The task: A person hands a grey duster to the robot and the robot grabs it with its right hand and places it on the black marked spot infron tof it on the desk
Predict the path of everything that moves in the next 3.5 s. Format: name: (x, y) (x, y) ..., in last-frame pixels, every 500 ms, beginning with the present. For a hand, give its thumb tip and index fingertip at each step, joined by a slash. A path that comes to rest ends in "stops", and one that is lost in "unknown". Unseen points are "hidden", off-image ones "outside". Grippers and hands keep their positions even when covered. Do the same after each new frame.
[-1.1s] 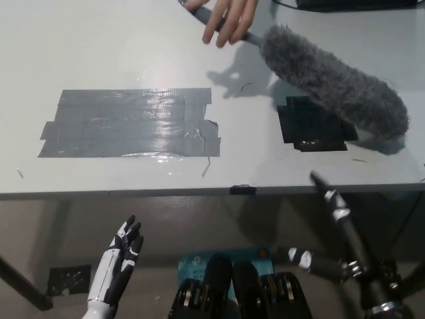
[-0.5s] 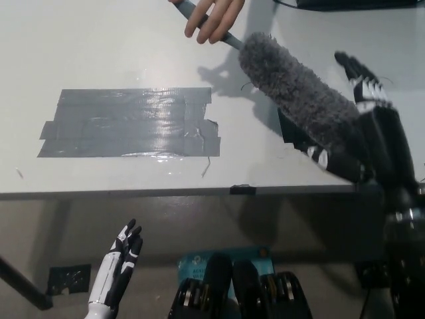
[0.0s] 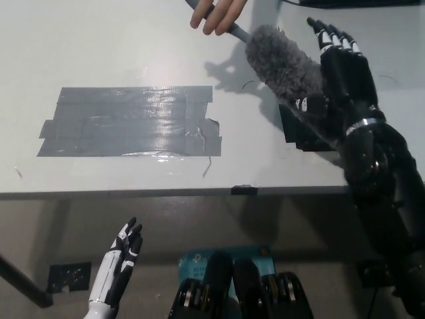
grey duster: (296, 80) (309, 77) (321, 78) (348, 54) (332, 72) (327, 110) (324, 116) (323, 118)
left robot hand: (140, 237)/(134, 217) (144, 233)/(136, 211) (145, 232)/(138, 212) (146, 231)/(138, 211) (147, 231)/(139, 210) (148, 231)/(139, 210) (151, 233)/(139, 211) (153, 234)/(140, 212)
right robot hand: (287, 103)/(309, 19) (288, 112)/(299, 44) (311, 106)/(323, 57) (338, 78)/(351, 8) (325, 93)/(319, 27) (317, 129)/(306, 78) (311, 117)/(303, 64) (308, 88)/(313, 21)
human hand: (189, 0)/(194, 26) (194, 2)/(202, 31) (190, 9)/(209, 46) outside outside outside outside outside

